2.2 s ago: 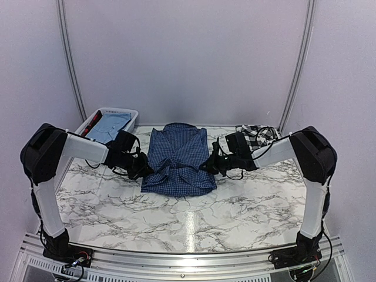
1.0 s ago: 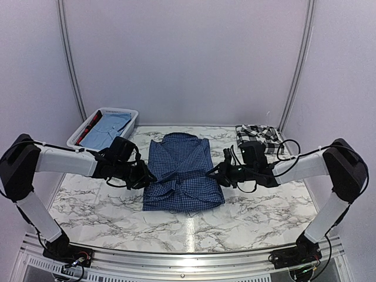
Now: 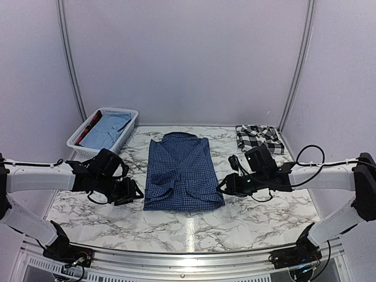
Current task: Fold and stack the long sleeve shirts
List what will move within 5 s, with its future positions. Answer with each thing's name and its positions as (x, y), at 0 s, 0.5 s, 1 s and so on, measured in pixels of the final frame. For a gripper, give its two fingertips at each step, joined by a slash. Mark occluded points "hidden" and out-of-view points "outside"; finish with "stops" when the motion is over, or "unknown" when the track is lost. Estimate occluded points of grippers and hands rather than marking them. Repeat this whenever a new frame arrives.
blue checked shirt: (182, 174) (182, 174) (182, 174) (182, 174) (182, 174) (182, 172) (182, 170) (182, 169) (182, 169) (181, 168) (179, 167)
robot's left gripper: (133, 200)/(143, 196) (140, 207)/(148, 203) (146, 203)/(150, 201) (149, 199)/(149, 199) (156, 169)/(156, 169) (155, 155)/(155, 155) (139, 155)/(151, 145) (153, 163)/(154, 162) (155, 169)/(156, 169) (154, 163)/(157, 161) (150, 160)/(153, 158)
robot's right gripper: (217, 189)/(224, 191) (215, 198)/(223, 198) (216, 201)/(220, 201) (217, 196)/(217, 196) (210, 171)/(210, 171) (207, 154)/(208, 154) (204, 148)/(215, 151) (180, 157)/(182, 157) (177, 161)/(179, 162) (178, 158)/(182, 158) (187, 154)/(192, 155)

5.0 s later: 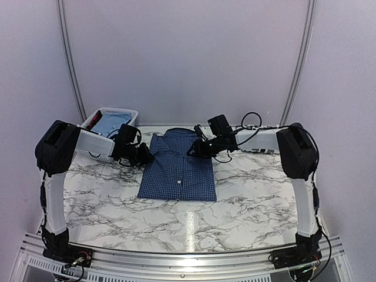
robot's left gripper: (150, 160)/(153, 158) (149, 160)/(153, 158) (141, 154)/(146, 152) (135, 182)/(141, 179) (135, 188)/(143, 184) (134, 191)/(141, 188) (134, 192)/(140, 189) (134, 193)/(140, 190) (134, 193)/(140, 190) stops
robot's right gripper: (188, 154)/(193, 155) (203, 155)/(208, 156) (195, 149)/(200, 150) (162, 159)/(166, 160) (160, 161)/(166, 162) (179, 150)/(185, 152) (203, 165)/(208, 167) (217, 191)/(222, 193) (212, 196)/(216, 198) stops

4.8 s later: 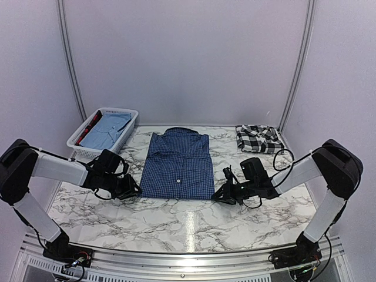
blue checked shirt: (179, 166) (179, 166) (178, 166) (178, 168) (180, 182) (182, 173) (184, 169) (184, 183) (183, 182) (181, 175) (183, 192)
robot's left gripper: (136, 195)/(141, 192) (137, 196)/(141, 193) (138, 197)/(139, 196) (139, 198)/(139, 198) (135, 207)/(135, 207) (142, 165)/(142, 165) (156, 149)/(156, 149) (150, 172)/(150, 172) (145, 152)/(145, 152) (145, 161)/(145, 161) (142, 178)/(142, 178)
robot's right gripper: (212, 198)/(214, 199) (211, 198)/(214, 199) (212, 198)/(213, 199) (213, 198)/(213, 198) (217, 211)/(217, 211) (221, 167)/(221, 167) (216, 154)/(216, 154) (220, 172)/(220, 172) (222, 155)/(222, 155) (213, 161)/(213, 161) (223, 172)/(223, 172)

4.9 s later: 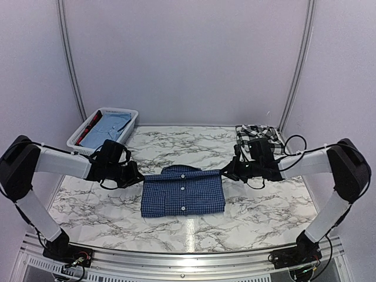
blue checked shirt: (183, 193) (183, 191) (175, 182) (172, 179) (172, 182) (177, 190) (181, 195) (181, 195) (181, 195) (184, 191) (186, 190)
robot's left gripper: (143, 178)/(143, 178) (140, 170)/(140, 170) (129, 164)/(142, 156) (129, 150)/(143, 143) (134, 182)/(150, 179) (141, 196)/(158, 191) (132, 176)/(148, 170) (140, 176)/(150, 173) (149, 172)/(149, 172) (160, 158)/(160, 158) (166, 161)/(166, 161)
robot's right gripper: (221, 171)/(221, 171) (227, 166)/(227, 166) (213, 147)/(224, 153) (202, 153)/(211, 156) (200, 177)/(210, 178) (211, 190)/(220, 190) (211, 173)/(220, 174) (209, 172)/(217, 173) (212, 171)/(212, 171) (219, 164)/(219, 164) (228, 181)/(228, 181)

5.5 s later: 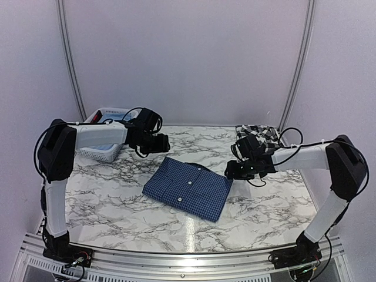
blue checked shirt: (189, 189) (189, 189) (187, 189) (186, 189) (184, 185) (180, 180) (180, 180) (177, 179) (165, 180) (138, 170) (137, 170)
robot's left gripper: (156, 150)/(169, 148) (161, 175)/(166, 175) (152, 192)/(157, 192) (146, 176)/(153, 176) (149, 174)/(156, 174) (139, 175)/(149, 174) (144, 180)/(152, 178) (150, 178)/(150, 178) (134, 176)/(134, 176) (114, 151)/(114, 151) (113, 149)/(113, 149)
robot's right gripper: (225, 173)/(235, 174) (204, 183)/(209, 184) (212, 201)/(217, 201) (218, 197)/(227, 199) (217, 190)/(223, 192) (211, 178)/(219, 179) (214, 183)/(222, 185) (213, 183)/(221, 185) (209, 186)/(217, 187) (199, 184)/(205, 185) (171, 178)/(171, 178)

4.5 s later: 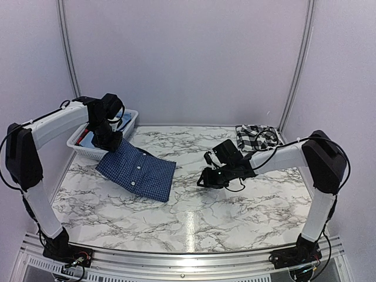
blue checked shirt: (137, 170) (137, 170) (141, 156) (158, 156) (194, 178) (194, 179) (192, 178) (189, 177) (179, 174) (180, 183) (180, 185)
robot's left gripper: (114, 151)/(114, 151) (113, 149)/(113, 149) (116, 140)/(116, 140) (191, 155)/(191, 155) (212, 175)/(226, 174) (161, 156)/(175, 155) (166, 168)/(179, 169) (173, 172)/(173, 172) (159, 154)/(171, 153) (149, 164)/(168, 163) (134, 179)/(150, 178)
robot's right gripper: (197, 184)/(204, 185) (170, 179)/(170, 179) (152, 182)/(153, 182) (216, 158)/(226, 164) (232, 174)/(245, 178) (213, 187)/(225, 190) (212, 182)/(222, 184) (211, 179)/(211, 179) (198, 165)/(198, 165) (229, 175)/(242, 174) (211, 177)/(223, 177)

